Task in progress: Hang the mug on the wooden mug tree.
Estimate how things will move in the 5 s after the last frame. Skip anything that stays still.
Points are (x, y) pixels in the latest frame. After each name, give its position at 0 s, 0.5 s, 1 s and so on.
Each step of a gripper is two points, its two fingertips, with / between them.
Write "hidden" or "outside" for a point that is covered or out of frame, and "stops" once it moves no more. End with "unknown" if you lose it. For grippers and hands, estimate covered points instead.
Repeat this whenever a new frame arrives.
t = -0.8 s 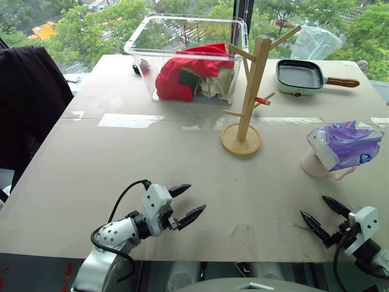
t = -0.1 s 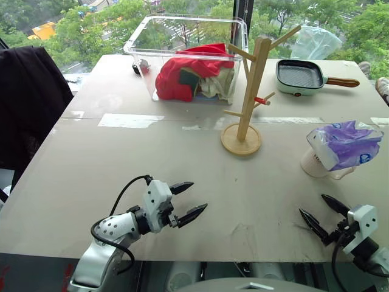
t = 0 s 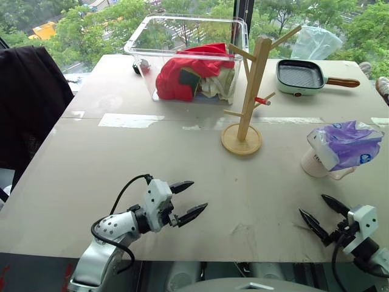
purple tissue pack: (345, 145) (345, 145) (345, 145) (345, 145) (347, 145) hidden hidden (384, 196) hidden (384, 196) (384, 196)
left gripper: (194, 182)/(208, 203) (210, 173)/(220, 198) (222, 165)/(228, 196) (226, 159)/(232, 193) (226, 156)/(233, 190) (237, 161)/(241, 197) (247, 167)/(248, 204) (242, 169)/(244, 204) (228, 162)/(235, 193) (224, 158)/(234, 186) (224, 157)/(234, 185)
right gripper: (299, 209)/(321, 194) (287, 192)/(316, 176) (304, 170)/(338, 152) (313, 165)/(343, 146) (325, 164)/(337, 155) outside outside (361, 209)/(388, 204) (342, 181)/(375, 180) (335, 170)/(362, 171) (336, 172)/(349, 171)

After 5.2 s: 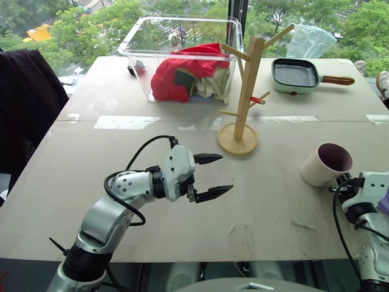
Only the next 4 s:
pale pink HOME mug: (327, 165) (327, 165) (326, 164) (321, 163) (317, 160) (312, 154) (277, 137) (264, 126) (255, 123)
left gripper: (223, 157)/(233, 186) (221, 156)/(231, 185) (219, 156)/(229, 185) (217, 157)/(227, 185) (216, 156)/(227, 184) (211, 146)/(226, 171) (190, 137)/(207, 159) (189, 138)/(205, 159) (184, 138)/(200, 158)
right gripper: (337, 173)/(345, 171) (337, 170)/(349, 164) (337, 167)/(353, 157) (331, 167)/(338, 155) (327, 165)/(331, 161) (322, 156)/(325, 152) (291, 126)/(292, 121) (279, 116)/(280, 111) (269, 111)/(270, 106)

